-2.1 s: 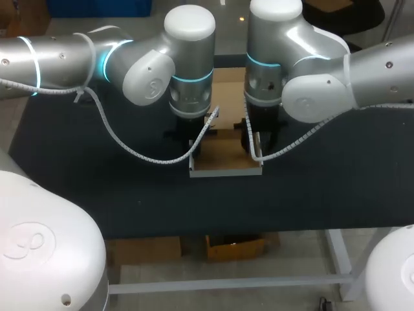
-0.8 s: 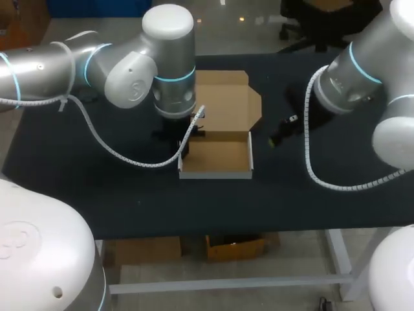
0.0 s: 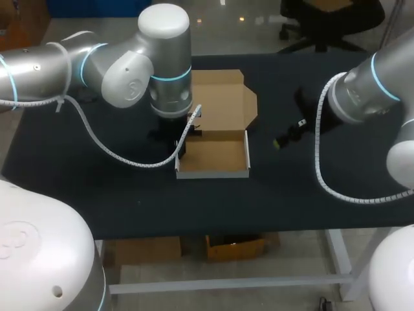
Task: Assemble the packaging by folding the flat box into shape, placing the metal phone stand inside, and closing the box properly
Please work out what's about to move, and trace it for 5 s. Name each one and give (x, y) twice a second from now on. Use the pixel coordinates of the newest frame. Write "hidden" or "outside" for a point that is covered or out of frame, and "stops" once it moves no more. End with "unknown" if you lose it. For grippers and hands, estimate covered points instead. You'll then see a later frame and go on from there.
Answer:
robot's left gripper: (176, 153) (175, 153) (174, 154) (174, 154) (174, 152) (174, 152) (174, 152) (177, 152) (177, 154) (176, 151) (160, 151)
robot's right gripper: (292, 136) (308, 135) (321, 140) (322, 140) (326, 148) (335, 144) (338, 144) (337, 144) stops

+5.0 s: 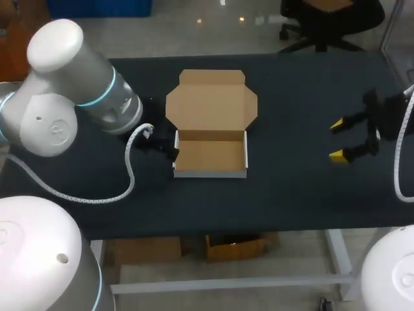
robot's left gripper: (160, 151) (142, 151) (127, 148) (114, 145) (106, 139) (101, 141) (101, 140) (100, 137) stops
robot's right gripper: (336, 141) (339, 138) (342, 138) (351, 135) (366, 131) (370, 131) (370, 132) (376, 141) (377, 145) stops

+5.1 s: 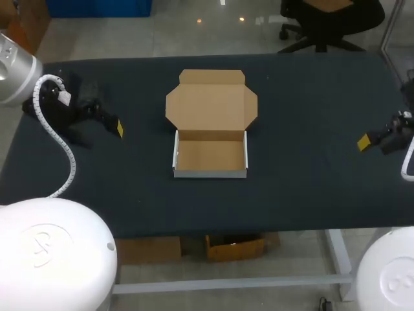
robot's left gripper: (102, 135) (102, 134) (103, 134) (102, 137) (103, 133) (103, 132) (104, 131) (104, 130) (104, 123) (97, 121) (94, 119)

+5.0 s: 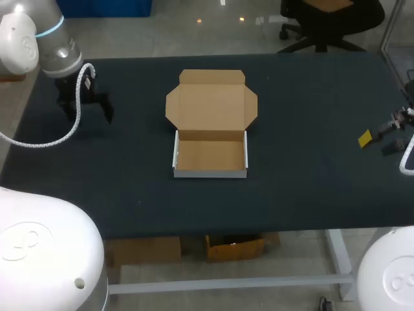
robot's left gripper: (94, 119) (94, 118) (94, 117) (92, 115) (90, 109) (90, 105) (90, 102) (90, 99) (89, 101) (90, 103) (90, 105)

